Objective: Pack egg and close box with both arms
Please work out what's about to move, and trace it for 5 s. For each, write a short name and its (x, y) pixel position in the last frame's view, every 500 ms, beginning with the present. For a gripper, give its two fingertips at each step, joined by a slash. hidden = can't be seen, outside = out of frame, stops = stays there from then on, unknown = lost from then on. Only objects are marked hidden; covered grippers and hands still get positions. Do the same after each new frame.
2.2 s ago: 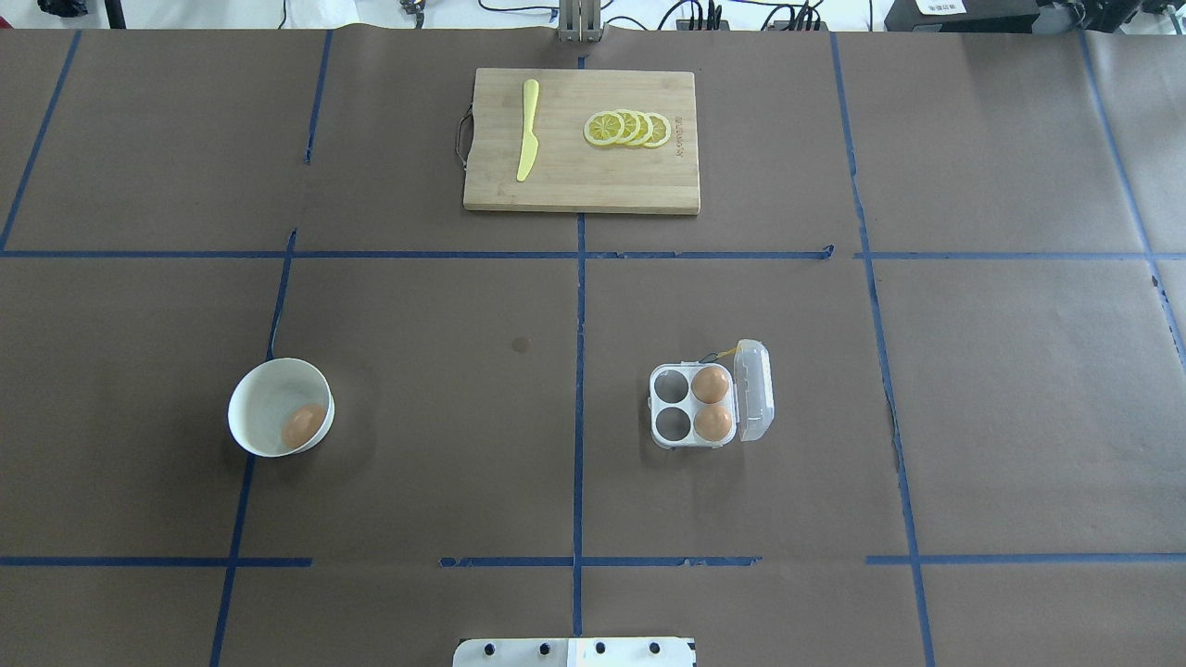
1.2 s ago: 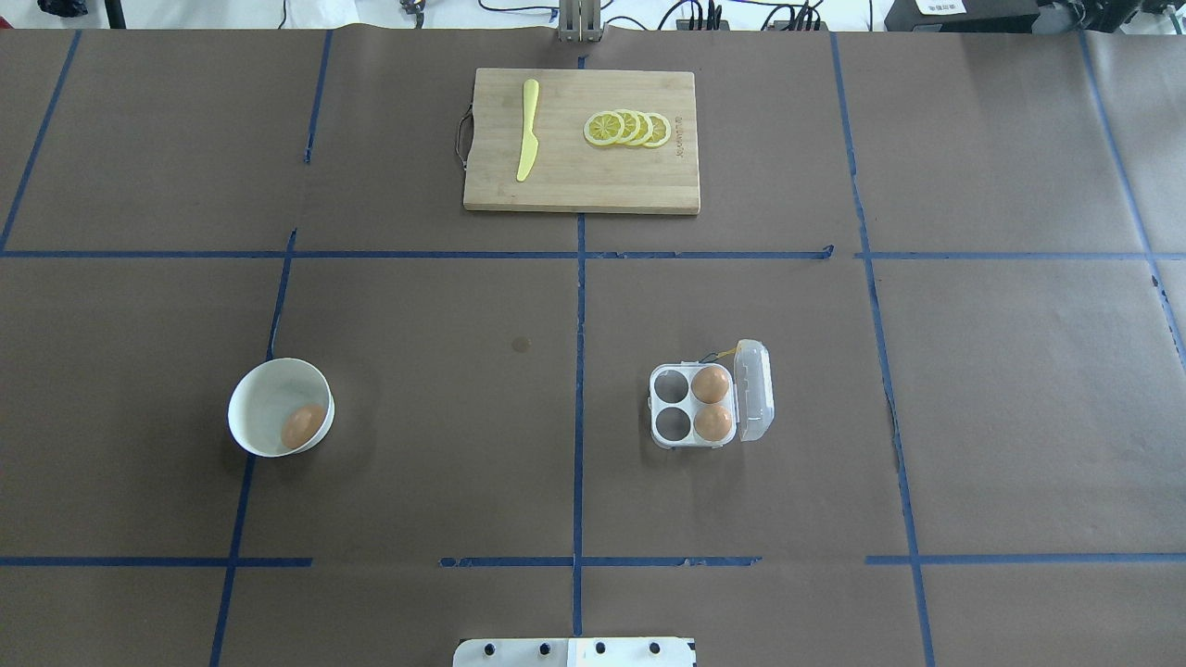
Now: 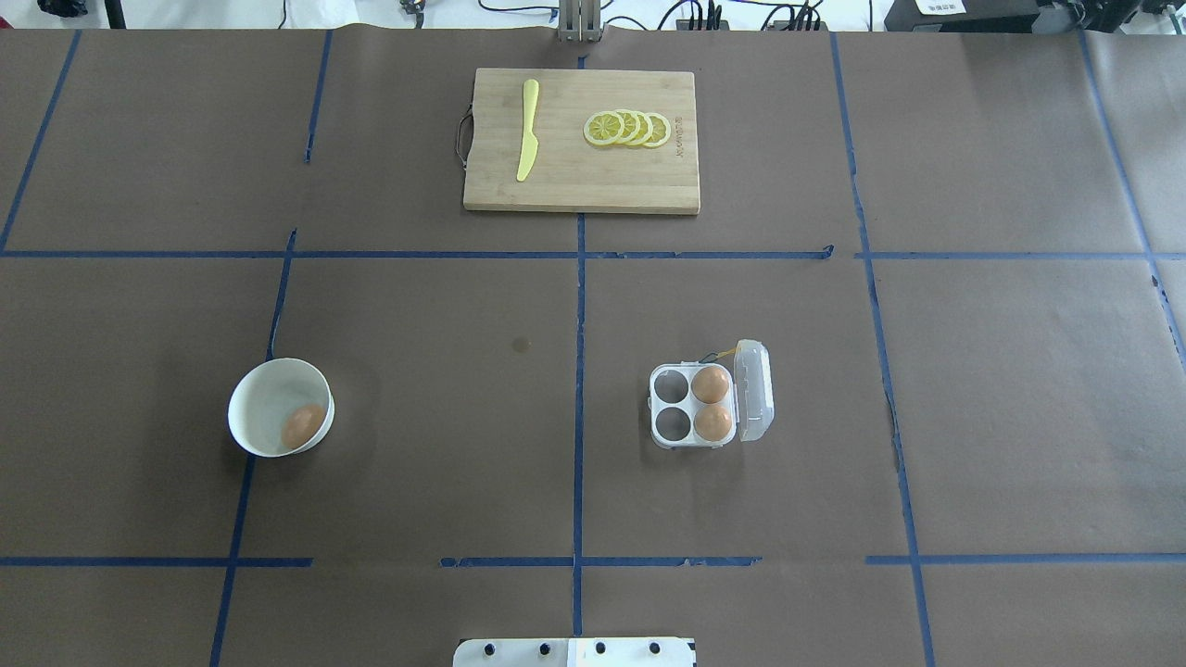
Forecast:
robot's left gripper: outside (147, 240)/(205, 251) (217, 288)/(268, 296) (221, 343)/(262, 351) (243, 375)/(281, 385) (258, 395)/(292, 405) (272, 401)/(306, 411) (284, 406)/(315, 416) (285, 409)/(314, 418) (290, 413)/(318, 422) (290, 406)/(313, 414)

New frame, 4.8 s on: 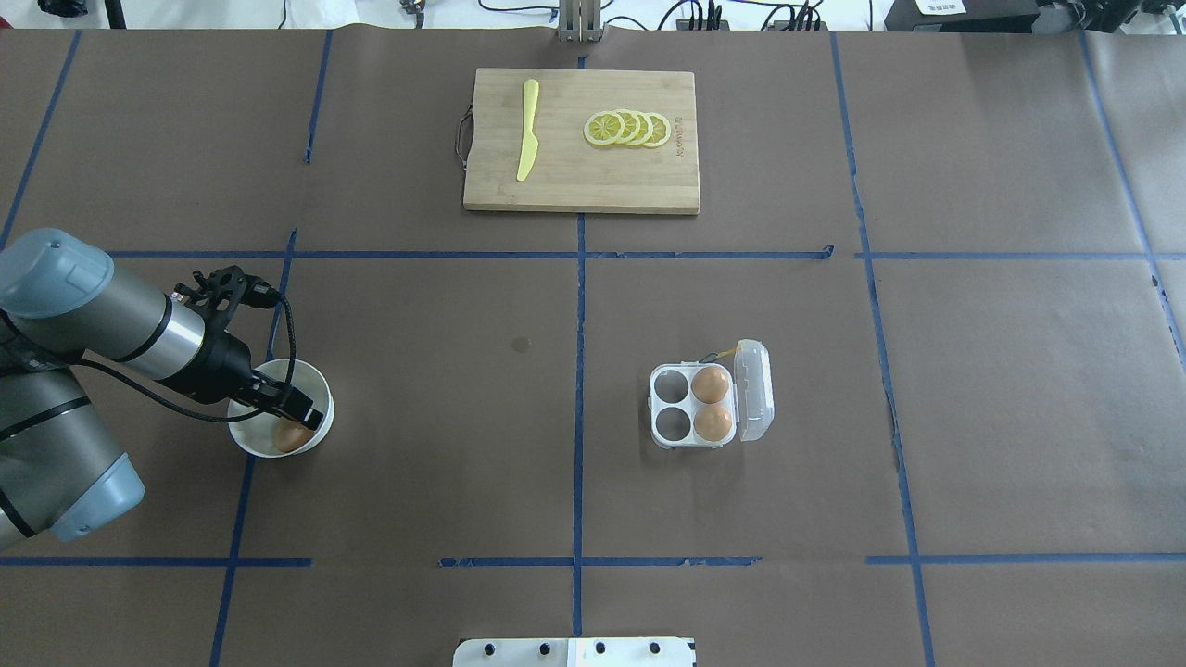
brown egg: (293, 432) (274, 413) (330, 364) (465, 370) (618, 387) (680, 394) (686, 396) (681, 400) (676, 418) stops
robot's left gripper: (293, 413)/(316, 420) (268, 381)/(291, 389) (327, 346)/(354, 346) (529, 361)/(558, 358) (639, 371)/(670, 370) (674, 375)/(706, 376) (674, 374)/(706, 376) (666, 377)/(698, 379) (655, 376)/(703, 379) (646, 366)/(704, 369) (535, 326)/(587, 329)
robot's right gripper: outside outside outside outside outside outside outside outside outside outside (1177, 249)/outside

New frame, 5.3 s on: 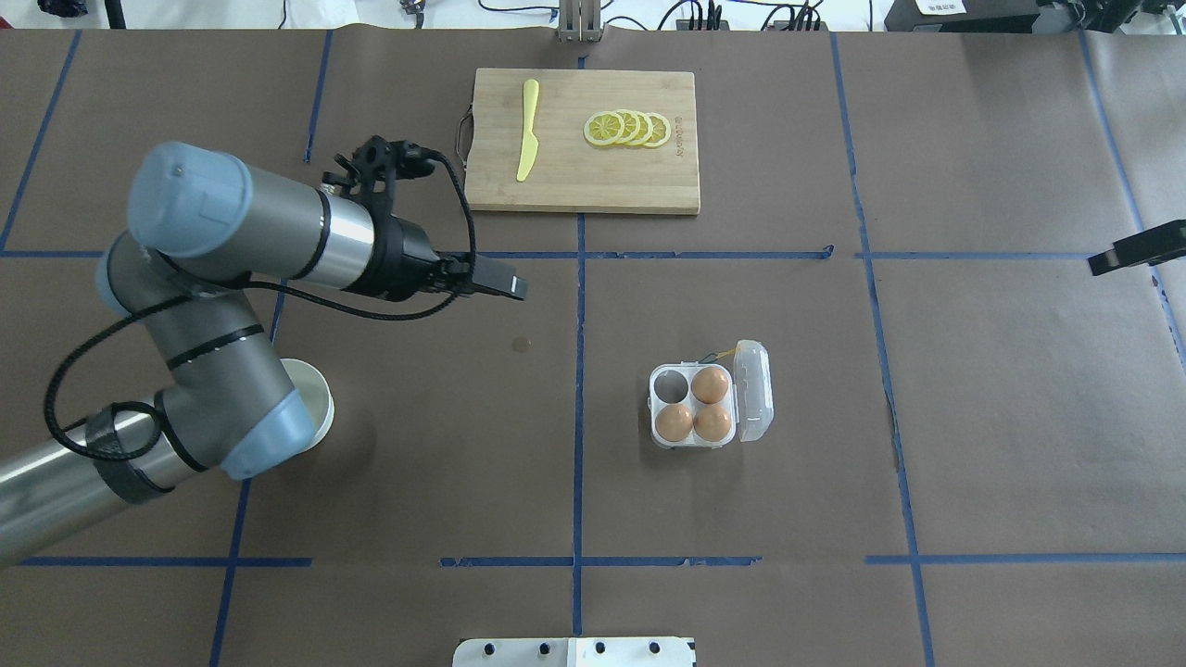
robot's left gripper: (457, 276)/(506, 278) (358, 235)/(405, 243) (326, 226)/(372, 237) (315, 227)/(361, 238) (204, 215)/(246, 239) (9, 167)/(50, 207) outside outside outside outside outside
robot's right gripper: (1049, 275)/(1101, 268) (833, 310)/(888, 313) (654, 346)/(721, 357) (627, 343)/(701, 356) (722, 333)/(794, 342) (883, 289)/(957, 286) (1115, 226)/outside outside outside stops

